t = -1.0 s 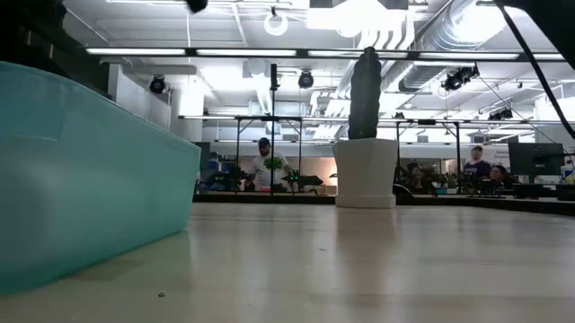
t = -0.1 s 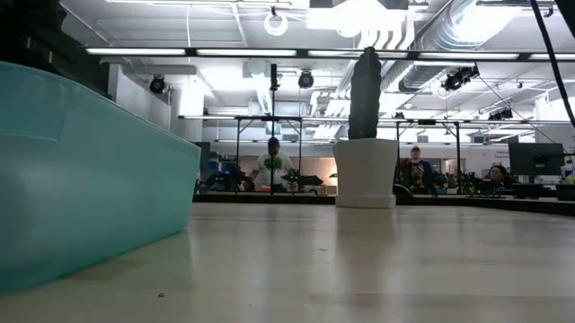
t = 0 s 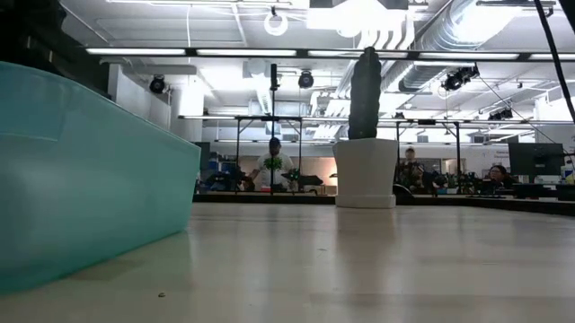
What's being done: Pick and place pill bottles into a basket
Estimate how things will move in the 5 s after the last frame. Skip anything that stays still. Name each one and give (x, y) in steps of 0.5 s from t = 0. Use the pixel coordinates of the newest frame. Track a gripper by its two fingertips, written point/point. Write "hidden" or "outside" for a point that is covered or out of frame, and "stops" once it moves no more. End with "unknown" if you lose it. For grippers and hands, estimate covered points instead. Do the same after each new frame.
robot's left gripper: (66, 79)/(79, 56) (72, 75)/(85, 50) (85, 63)/(94, 36) (80, 23)/outside (89, 2)/outside (113, 28)/outside (137, 56)/(129, 28) (132, 42)/(108, 8) outside outside (134, 9)/outside
robot's right gripper: outside outside outside outside outside (428, 3)/(428, 5) (427, 11)/(427, 12) (410, 40)/(410, 42) (394, 62)/(395, 64) (392, 75)/(393, 76) (382, 89)/(383, 90)

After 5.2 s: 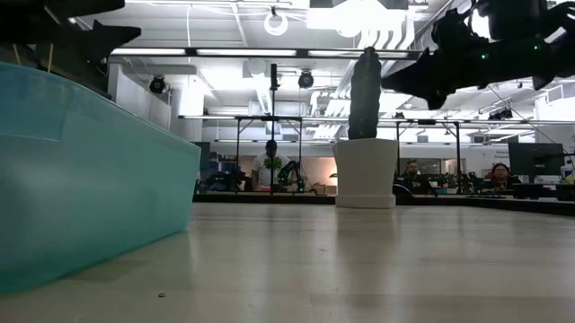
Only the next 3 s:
robot's left gripper: (141, 24)/outside (141, 25)/outside (140, 36)/(122, 4) (140, 48)/(124, 17) (137, 18)/outside (140, 16)/outside (143, 41)/(117, 13)
robot's right gripper: (378, 85)/(378, 87) (419, 40)/(417, 42) (447, 33)/(444, 37) (437, 59)/(436, 62) stops

